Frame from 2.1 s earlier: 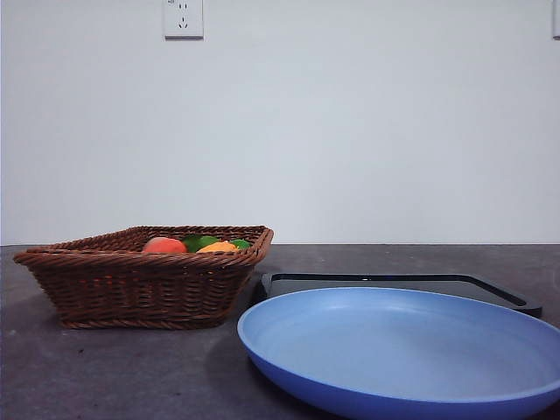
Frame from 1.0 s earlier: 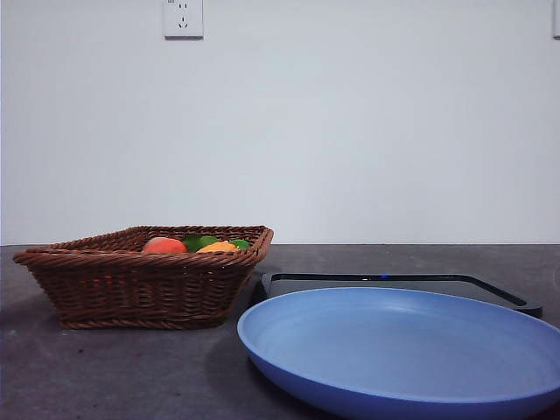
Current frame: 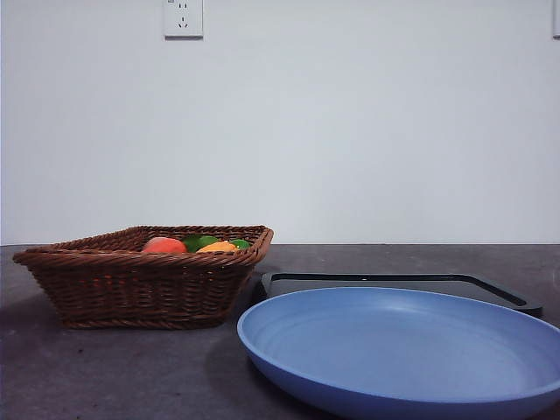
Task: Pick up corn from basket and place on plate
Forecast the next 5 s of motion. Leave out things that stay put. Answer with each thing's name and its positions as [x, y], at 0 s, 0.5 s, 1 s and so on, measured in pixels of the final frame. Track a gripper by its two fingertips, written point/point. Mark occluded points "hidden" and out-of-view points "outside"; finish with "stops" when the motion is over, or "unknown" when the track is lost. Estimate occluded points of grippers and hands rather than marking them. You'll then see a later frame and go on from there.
blue plate: [405, 352] [405, 352] [405, 352] [405, 352] [404, 345] [421, 247] [462, 179] [481, 150] [481, 150] [477, 155] [433, 209]
orange-yellow corn cob: [214, 261] [214, 261] [214, 261] [214, 261] [214, 261] [214, 261] [214, 261] [214, 261] [214, 261] [210, 250] [241, 136]
left gripper: outside [20, 45]/[13, 51] [22, 43]/[14, 50] [22, 43]/[14, 50] [28, 43]/[18, 53] [97, 51]/[56, 102] [178, 137]/[129, 174] [235, 230]/[184, 253] [240, 255]/[182, 269] [233, 247]/[194, 254] [266, 125]/[221, 148]
right gripper: outside [541, 95]/[550, 102] [513, 217]/[558, 246] [494, 306]/[529, 325] [507, 332]/[517, 340] [515, 216]/[526, 225] [541, 161]/[551, 170] outside outside outside [516, 206]/[524, 213]

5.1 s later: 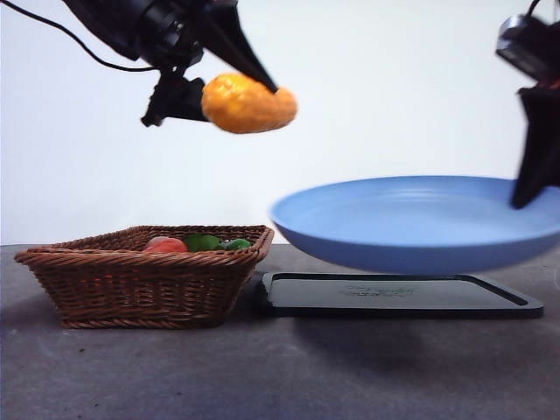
blue plate: [421, 224] [374, 203] [379, 211] [394, 228] [399, 259] [389, 277] stops
orange-yellow corn cob: [249, 104] [320, 159] [346, 183] [386, 213] [398, 252] [388, 267] stops
left gripper: [276, 90]/[229, 117] [349, 150]/[296, 161] [359, 157]/[313, 165] [361, 57]/[320, 99] [356, 0]/[318, 47] [351, 1]/[313, 48] [337, 10]/[305, 49] [316, 26]/[298, 48] [307, 36]/[299, 42] [307, 36]/[299, 42] outside
right gripper: [516, 206]/[524, 213] [467, 201]/[475, 210] [470, 207]/[477, 214] [479, 223]/[485, 230] [477, 256]/[483, 263] [461, 252]/[478, 263] [471, 167]/[500, 186] [503, 57]/[524, 77] [500, 124]/[512, 131] [493, 121]/[506, 129] [493, 121]/[506, 129]

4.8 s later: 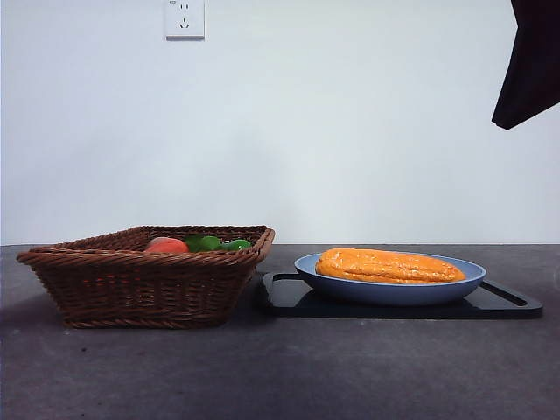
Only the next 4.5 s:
right gripper: [493, 121]/[506, 129] [493, 121]/[506, 129] [493, 121]/[506, 129] [493, 121]/[506, 129] [493, 121]/[506, 129] [493, 121]/[506, 129] [483, 48]/[491, 55] outside outside outside

